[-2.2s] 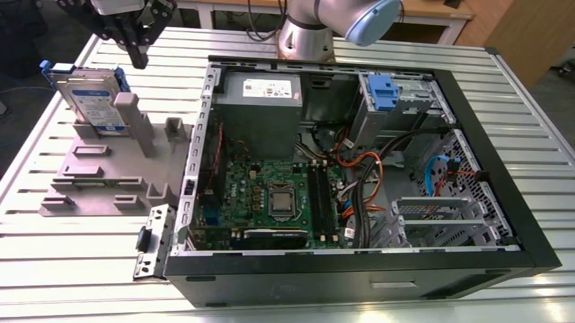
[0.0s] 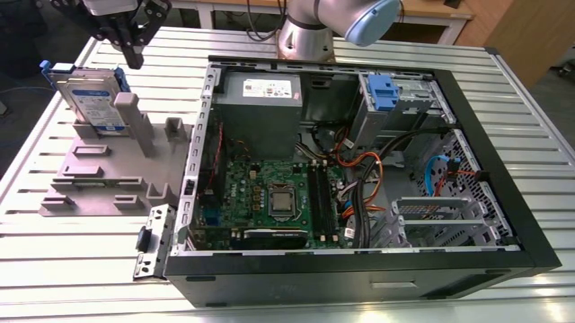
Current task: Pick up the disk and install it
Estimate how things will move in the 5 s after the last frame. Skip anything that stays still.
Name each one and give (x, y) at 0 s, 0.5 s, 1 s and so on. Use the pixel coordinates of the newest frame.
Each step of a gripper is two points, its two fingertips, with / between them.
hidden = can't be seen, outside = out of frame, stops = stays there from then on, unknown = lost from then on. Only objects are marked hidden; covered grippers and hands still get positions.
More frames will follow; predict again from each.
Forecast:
black robot gripper: (132, 68)/(138, 67) (129, 68)/(135, 67) (126, 68)/(132, 67) (122, 67)/(129, 67) (115, 66)/(121, 66) (101, 64)/(107, 63) (86, 62)/(93, 61) (74, 61)/(81, 60) (65, 60)/(71, 59) (62, 59)/(68, 59) (58, 59)/(64, 58)

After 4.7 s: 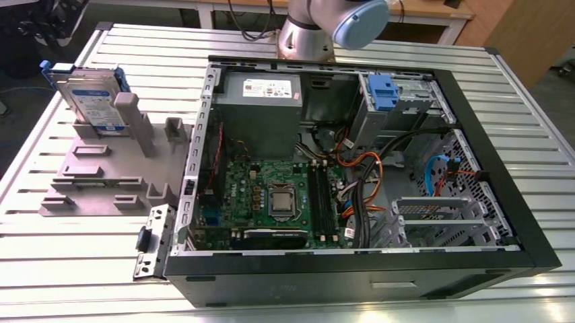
black robot gripper: (60, 59)/(66, 58) (57, 59)/(63, 58) (53, 59)/(60, 58) (50, 59)/(56, 58) stops

